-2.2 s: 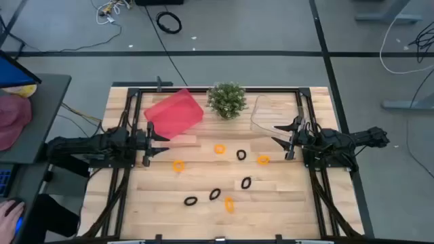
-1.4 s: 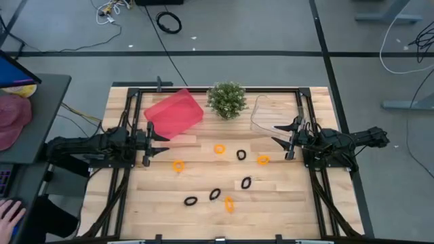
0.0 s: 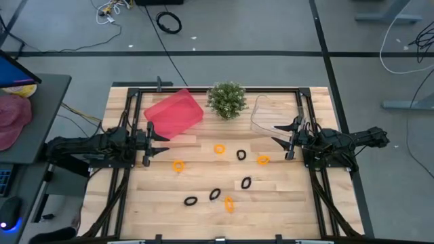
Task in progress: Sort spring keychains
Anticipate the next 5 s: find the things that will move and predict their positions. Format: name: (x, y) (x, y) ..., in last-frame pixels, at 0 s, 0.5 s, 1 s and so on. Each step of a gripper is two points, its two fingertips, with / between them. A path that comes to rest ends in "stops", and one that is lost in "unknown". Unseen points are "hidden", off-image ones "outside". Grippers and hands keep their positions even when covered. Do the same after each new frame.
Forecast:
robot's right gripper: (271, 138)/(273, 127) (271, 138)/(274, 127) (271, 138)/(274, 127) (271, 138)/(273, 127) (271, 138)/(274, 127) (271, 137)/(274, 127) (300, 117)/(303, 107) (329, 107)/(330, 96) (282, 122)/(285, 111) (274, 145)/(277, 135) (259, 152)/(261, 142)

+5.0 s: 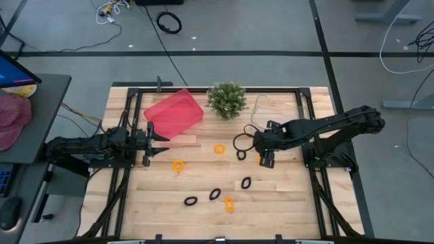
orange spring keychain: (263, 160) (263, 160) hidden (263, 160) (263, 160) (263, 160) (263, 160) (263, 160) hidden (269, 121) hidden
robot's right gripper: (259, 152)/(261, 142) (242, 153)/(244, 143) (260, 163)/(263, 154) (268, 161)/(272, 153) (264, 158)/(267, 150) (262, 157)/(266, 149) (262, 160)/(265, 152) (264, 159)/(264, 159) (256, 135)/(256, 134) (268, 120)/(268, 120) (282, 119)/(283, 118)

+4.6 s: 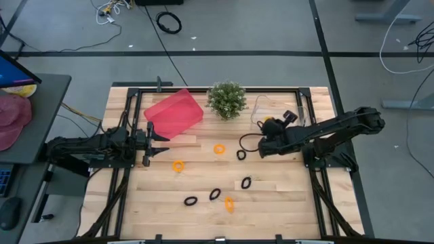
orange spring keychain: (269, 121) hidden hidden hidden hidden hidden (282, 133) stops
robot's right gripper: (272, 119)/(273, 119) (282, 119)/(283, 118) (281, 122)/(285, 118) (278, 123)/(286, 117) (264, 136)/(270, 128) (241, 165)/(240, 155) (234, 174)/(233, 163) (225, 184)/(223, 173) (228, 198)/(225, 187) (228, 201)/(225, 192) (230, 200)/(228, 192)

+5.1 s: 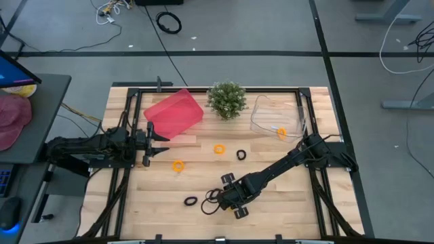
robot's right gripper: (231, 201)/(229, 194) (232, 194)/(232, 194) (247, 161)/(247, 161) (263, 128)/(263, 128) (266, 117)/(266, 117) (279, 114)/(280, 114) (281, 116)/(282, 115) (277, 119)/(285, 115) (275, 118)/(284, 114) (270, 122)/(276, 117) (236, 133)/(240, 126)

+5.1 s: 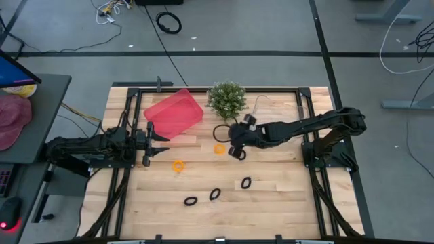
orange spring keychain: (219, 149) (219, 149) (219, 149) hidden hidden (271, 115) (278, 114) hidden hidden hidden (276, 128)
robot's right gripper: (229, 137)/(232, 130) (220, 151)/(221, 143) (223, 154)/(224, 147) (225, 149)/(225, 148) (242, 132)/(242, 131) (272, 117)/(272, 116) (282, 117)/(283, 116) (277, 119)/(286, 115) (276, 120)/(286, 115) (272, 126)/(281, 120) (241, 150)/(245, 140)

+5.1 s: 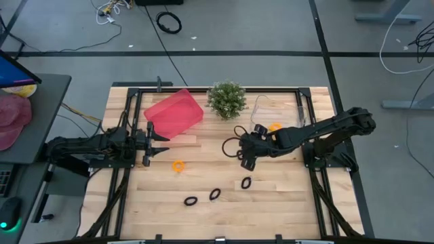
black spring keychain: (241, 155) hidden hidden hidden hidden hidden (254, 116) (233, 121) (229, 117) (221, 124) (211, 132)
robot's left gripper: (170, 141)/(169, 148) (170, 141)/(169, 148) (170, 141)/(169, 148) (170, 141)/(169, 148) (170, 141)/(169, 148) (170, 141)/(169, 148) (170, 141)/(169, 148) (170, 141)/(169, 148) (168, 137)/(168, 145) (155, 125)/(154, 134) (174, 132)/(172, 141)
robot's right gripper: (241, 151)/(244, 141) (240, 153)/(243, 144) (241, 157)/(244, 149) (244, 154)/(244, 153) (244, 146)/(244, 146) (249, 116)/(249, 116) (259, 112)/(259, 112) (226, 120)/(226, 120) (229, 112)/(229, 112) (228, 113)/(228, 113) (204, 128)/(204, 128)

